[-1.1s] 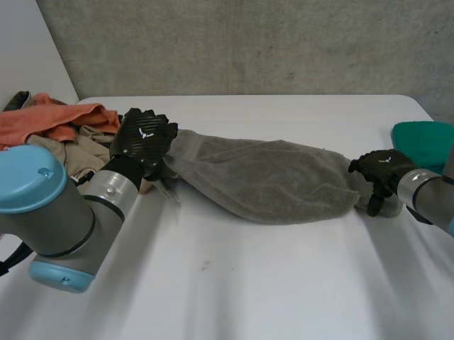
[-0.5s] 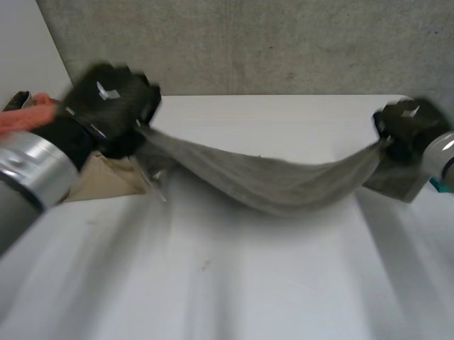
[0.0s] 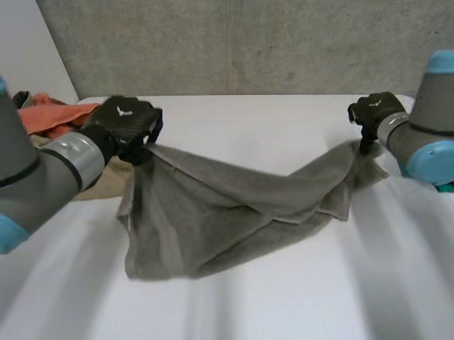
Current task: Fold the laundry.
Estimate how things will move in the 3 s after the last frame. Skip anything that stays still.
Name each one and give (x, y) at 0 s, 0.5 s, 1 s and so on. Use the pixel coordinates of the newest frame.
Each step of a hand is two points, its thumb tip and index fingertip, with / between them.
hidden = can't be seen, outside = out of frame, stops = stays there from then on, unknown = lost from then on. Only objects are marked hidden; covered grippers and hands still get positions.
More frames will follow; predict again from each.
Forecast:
gray towel: (233, 208) (226, 203) (227, 202) (226, 201) (229, 188) (234, 168) (240, 148)
left robot hand: (148, 153)/(151, 143) (144, 147)/(149, 135) (143, 146)/(148, 134) (142, 146)/(146, 135) (139, 149)/(143, 139) (134, 153)/(138, 143) (129, 156)/(134, 147)
right robot hand: (363, 153)/(353, 123) (355, 212)/(338, 178) (330, 212)/(319, 188) (339, 183)/(331, 170) (351, 167)/(344, 156) (357, 161)/(351, 150) (364, 155)/(359, 145)

